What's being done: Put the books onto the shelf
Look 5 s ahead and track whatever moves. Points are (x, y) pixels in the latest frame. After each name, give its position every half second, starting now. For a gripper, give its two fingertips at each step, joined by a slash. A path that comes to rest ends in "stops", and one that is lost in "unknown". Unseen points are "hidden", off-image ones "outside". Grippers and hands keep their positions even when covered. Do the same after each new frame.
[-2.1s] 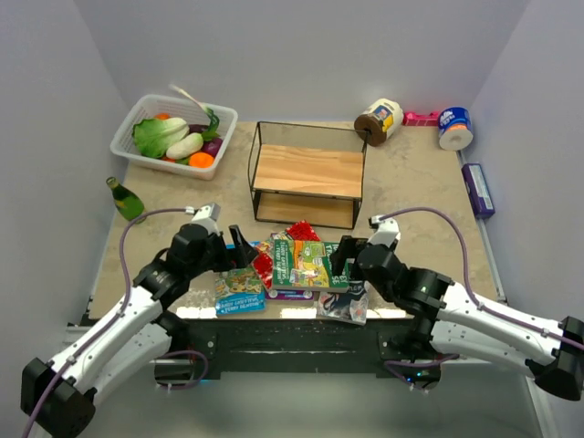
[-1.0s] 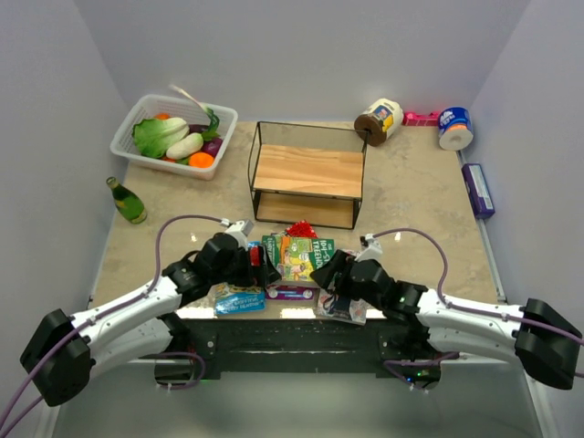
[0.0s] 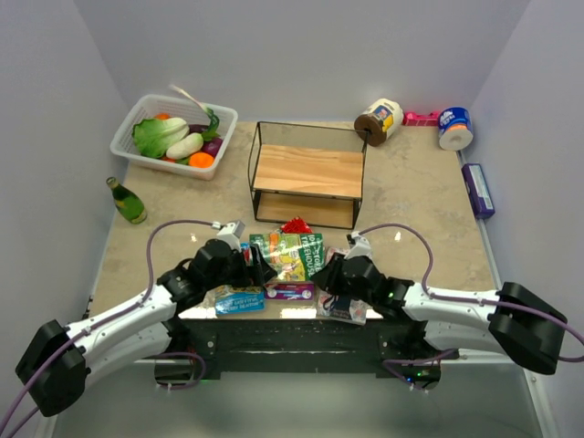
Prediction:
green 104-Storey Treehouse book: (287, 258) (287, 262) (285, 263) (271, 229) (269, 220) (268, 214) (266, 209) (261, 209) (270, 191) (275, 211) (280, 234)
robot's left gripper: (253, 274)/(276, 273) (258, 281)/(265, 281) (259, 278)/(263, 278) (250, 248)/(254, 246) (248, 235)/(251, 232) (247, 233)/(250, 231) (246, 234)/(249, 231) (242, 237)/(245, 234) (197, 237)/(215, 224) (197, 213)/(225, 210) (249, 217)/(268, 240)
robot's right gripper: (312, 279)/(317, 280) (311, 282)/(318, 282) (308, 272)/(329, 273) (305, 270)/(319, 274) (283, 262)/(296, 267) (270, 248)/(276, 252) (261, 235)/(265, 240) (263, 225)/(264, 228) (274, 208)/(277, 208) (294, 237)/(299, 233) (310, 255)/(313, 249)

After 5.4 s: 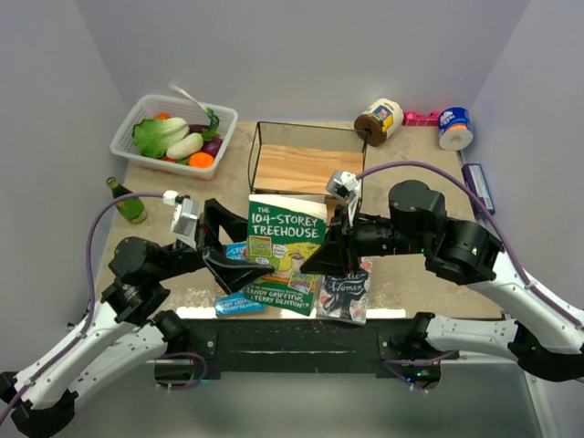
green 104-Storey Treehouse book: (284, 254) (277, 222) (270, 190) (269, 169) (272, 149) (270, 140) (269, 139) (265, 133) (265, 128) (266, 123) (263, 122)
robot's left gripper: (271, 229)/(275, 264) (277, 250)/(276, 258) (266, 200)/(269, 206) (266, 179)/(273, 181) (267, 162)/(275, 165) (265, 155)/(274, 156) (262, 156)/(271, 157) (260, 149)/(268, 149) (258, 142)/(267, 143) (257, 135)/(265, 136) (252, 140)/(271, 142)
robot's right gripper: (301, 264)/(304, 258) (301, 257)/(305, 248) (337, 192)/(362, 186) (332, 189)/(360, 192) (349, 166)/(379, 175) (350, 167)/(372, 174) (355, 171)/(357, 172) (351, 172)/(351, 172) (351, 169)/(352, 169) stops

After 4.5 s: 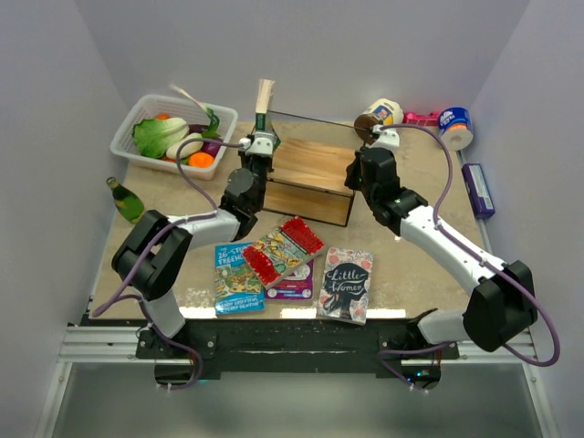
green 104-Storey Treehouse book: (266, 123) (263, 122) (254, 124) (249, 128) (256, 122) (257, 117) (256, 119) (251, 124) (251, 125) (257, 120) (255, 120)
robot's left gripper: (257, 135)/(265, 136) (252, 140)/(271, 142) (236, 135)/(260, 135) (227, 139)/(250, 139) (244, 135)/(252, 137) (248, 132)/(256, 133) (232, 137)/(256, 139) (215, 136)/(245, 137) (222, 133)/(244, 135) (240, 131)/(248, 132) (227, 130)/(249, 133)
robot's right gripper: (350, 168)/(351, 169) (347, 168)/(347, 168) (346, 168)/(347, 168) (346, 168)/(347, 168) (345, 168)/(346, 168) (345, 168)/(346, 168) (342, 171)/(346, 172) (339, 176)/(357, 180) (340, 174)/(356, 177) (337, 178)/(351, 181) (336, 177)/(352, 181)

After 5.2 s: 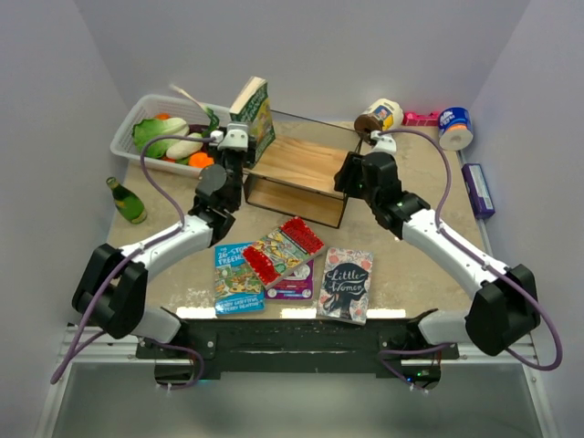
robot's left gripper: (220, 127)/(244, 130) (198, 136)/(227, 136) (187, 146)/(217, 143) (235, 200)/(260, 204) (258, 249)/(278, 252) (255, 254)/(275, 256) (254, 256)/(274, 258) (254, 260)/(274, 261) (247, 256)/(268, 257) (231, 212)/(261, 220) (258, 227)/(264, 241)
robot's right gripper: (337, 176)/(354, 179) (343, 173)/(362, 177) (348, 180)/(366, 184) (335, 234)/(349, 235) (312, 243)/(328, 250) (306, 246)/(322, 255) (310, 240)/(316, 243) (306, 242)/(316, 248) (311, 236)/(312, 237) (313, 235)/(314, 235) (322, 236)/(322, 235)

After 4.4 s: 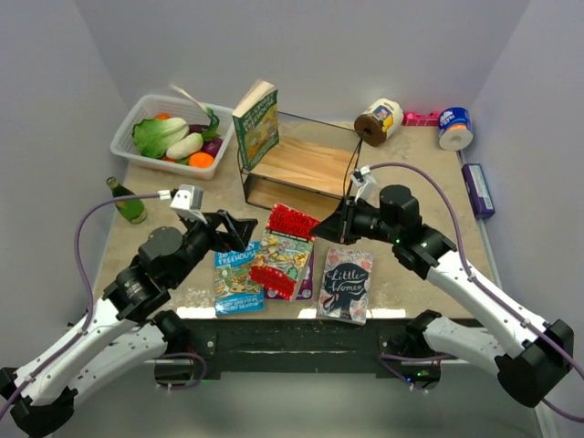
red 156-Storey Treehouse book: (285, 251) (288, 257) (291, 262) (294, 268) (287, 263) (279, 258) (279, 202) (279, 150) (274, 137) (272, 132) (269, 133)
robot's left gripper: (227, 215)/(256, 220) (248, 216)/(262, 229) (265, 239)/(254, 256) (263, 228)/(252, 239) (276, 241)/(264, 247) (276, 242)/(273, 244) (263, 165)/(266, 171) (270, 145)/(276, 148) (266, 132)/(272, 134) stops
robot's right gripper: (312, 230)/(314, 230) (320, 234)/(321, 233) (322, 239)/(323, 238) (326, 238)/(327, 237) (310, 229)/(311, 228) (308, 227)/(313, 221) (343, 186)/(362, 182) (349, 173)/(371, 177) (336, 169)/(356, 173) (341, 171)/(347, 172) (343, 169)/(344, 170)

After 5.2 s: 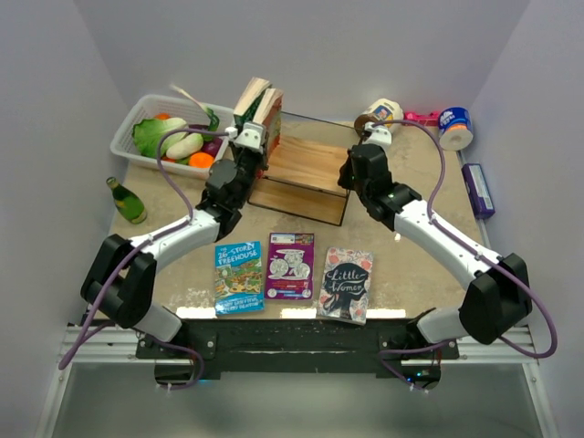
green 104-Storey Treehouse book: (254, 122) (253, 121) (250, 120) (247, 120) (246, 118) (243, 116) stops
red 156-Storey Treehouse book: (267, 132) (266, 128) (264, 128) (262, 127) (260, 124) (261, 123) (259, 124) (255, 125) (257, 125) (252, 129) (248, 131)
robot's left gripper: (259, 130)/(266, 132) (259, 124)/(265, 126) (248, 123)/(272, 128) (252, 124)/(259, 126) (251, 121)/(258, 122) (244, 123)/(267, 128) (244, 126)/(253, 127) (235, 121)/(255, 123) (244, 119)/(251, 121) (242, 125)/(249, 126) (235, 133)/(243, 134)
robot's right gripper: (343, 169)/(344, 169) (341, 169)/(343, 169) (338, 167)/(340, 168) (338, 167)/(340, 167) (335, 165)/(337, 166) (332, 164)/(333, 165) stops

